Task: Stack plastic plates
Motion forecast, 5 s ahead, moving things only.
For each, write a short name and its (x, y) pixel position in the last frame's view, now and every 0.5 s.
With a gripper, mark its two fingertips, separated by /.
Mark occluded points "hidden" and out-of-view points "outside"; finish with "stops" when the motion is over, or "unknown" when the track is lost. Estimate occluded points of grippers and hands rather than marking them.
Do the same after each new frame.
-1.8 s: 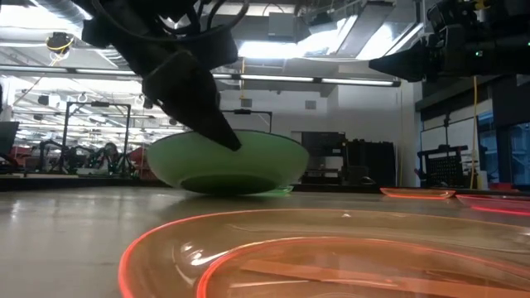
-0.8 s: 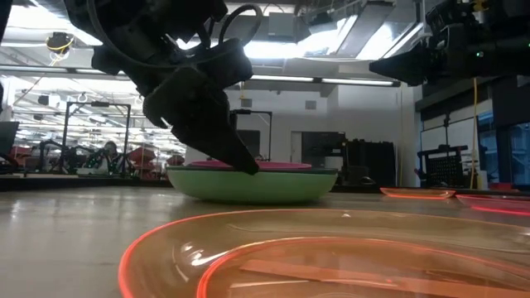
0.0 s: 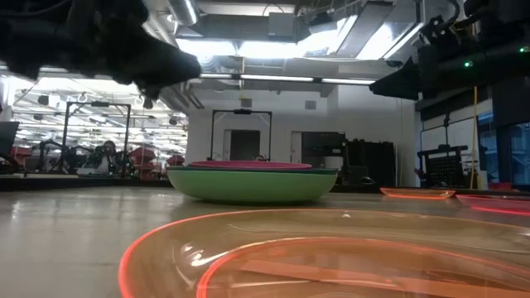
translucent orange plate: (417, 193) (417, 193) (417, 193) (417, 193) (417, 193) (417, 191) (367, 159) (317, 128) (282, 117) (268, 137) (250, 168)
robot's left gripper: (200, 70)/(196, 61) (186, 75)/(183, 68) (187, 78)/(186, 76) stops
robot's right gripper: (373, 84)/(377, 88) (369, 110)/(376, 110) (385, 170)/(391, 168) (391, 185)/(399, 183) (395, 193)/(401, 191) (395, 192)/(396, 191) (346, 135)/(346, 135) (311, 92)/(311, 92) (291, 96)/(291, 96) (282, 120)/(282, 120) (283, 131)/(282, 131)

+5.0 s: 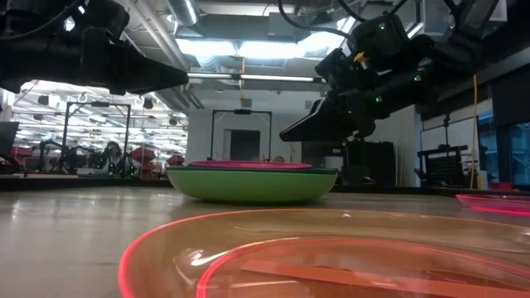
translucent pink plate: (512, 204) (512, 204) (512, 204) (512, 204) (512, 204) (485, 202) (389, 164) (301, 118) (267, 102) (272, 121) (261, 146)
robot's right gripper: (283, 131)/(282, 131) (353, 124)/(349, 129) (457, 149)/(456, 157) (485, 177)/(487, 177) (495, 206)/(494, 200) (493, 203)/(492, 202) (405, 147)/(405, 147) (323, 104)/(323, 104) (289, 83)/(289, 83) (288, 100)/(288, 100) (282, 124)/(282, 124)

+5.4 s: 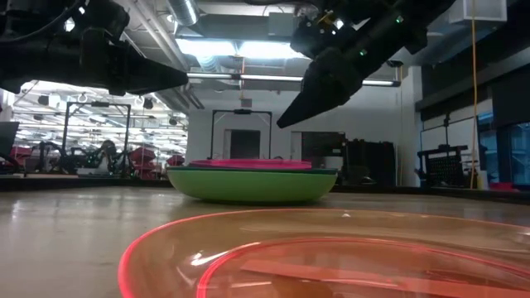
translucent orange plate with tape strip: (364, 273) (364, 273) (364, 273) (364, 273) (366, 272) (383, 265) (329, 188) (280, 128) (254, 131) (257, 148) (252, 162)
robot's left gripper: (187, 79)/(186, 77) (187, 79)/(186, 77) (186, 79)/(183, 74) (171, 100)/(163, 94) (158, 105)/(147, 99) stops
robot's right gripper: (281, 118)/(282, 119) (306, 95)/(297, 107) (347, 135)/(332, 151) (365, 183)/(352, 204) (354, 201)/(349, 213) (346, 207)/(346, 207) (317, 134)/(316, 135) (284, 88)/(284, 88) (276, 105)/(276, 105) (282, 123)/(282, 124) (280, 138)/(283, 140)

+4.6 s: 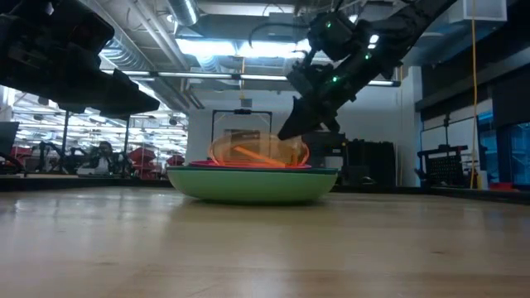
translucent orange plate with tape strip: (258, 152) (251, 165) stops
robot's right gripper: (282, 132)/(282, 132) (280, 138)/(285, 141) (322, 102)/(325, 108) (397, 106)/(394, 113) (516, 165)/(503, 170) outside outside outside outside outside outside

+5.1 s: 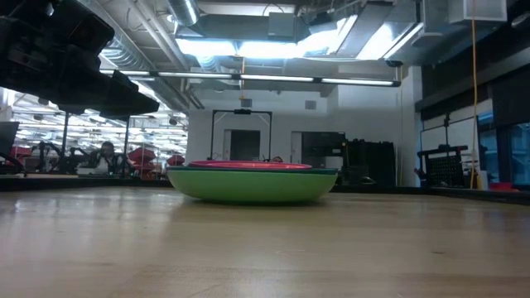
translucent blue plate: hidden hidden hidden (528, 186) (399, 123) (330, 128) (271, 136) (258, 158) (251, 165) stops
robot's left gripper: (156, 105)/(144, 100) (156, 105)/(144, 100) (156, 105)/(144, 100) (156, 105)/(144, 100) (156, 105)/(144, 100) (156, 105)/(144, 100) (156, 105)/(144, 100) (159, 96)/(147, 90) (203, 83)/(204, 78) (222, 121)/(228, 121) (231, 168)/(238, 166)
robot's right gripper: outside outside outside outside (416, 119)/(416, 119) (341, 111)/(341, 111) (306, 132)/(307, 133) (289, 150)/(292, 153) (296, 122)/(306, 127) (299, 129)/(309, 133) (302, 125)/(312, 128)

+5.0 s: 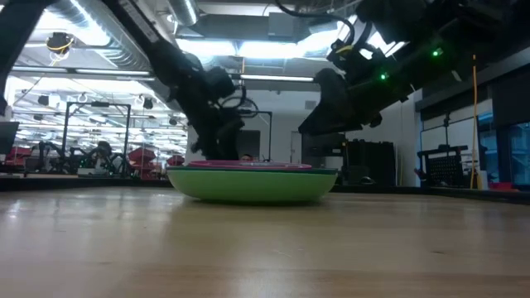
translucent green plate: hidden hidden hidden hidden hidden (261, 163) (256, 135) (247, 128) (245, 140) (246, 155) (246, 165)
robot's left gripper: (231, 168)/(238, 166) (225, 175)/(233, 174) (226, 189)/(234, 187) (236, 188)/(241, 186) (241, 185)/(241, 185) (245, 166)/(245, 166) (240, 117)/(240, 117) (240, 107)/(240, 107) (240, 132)/(240, 132) (235, 139)/(235, 138) (233, 115)/(233, 114)
robot's right gripper: (302, 125)/(312, 128) (307, 132)/(316, 132) (308, 132)/(317, 132) (308, 132)/(317, 131) (308, 132)/(318, 131) (310, 134)/(319, 133) (308, 131)/(317, 130) (314, 120)/(323, 118) (336, 94)/(345, 93) (335, 95)/(344, 93) (333, 97)/(341, 96)

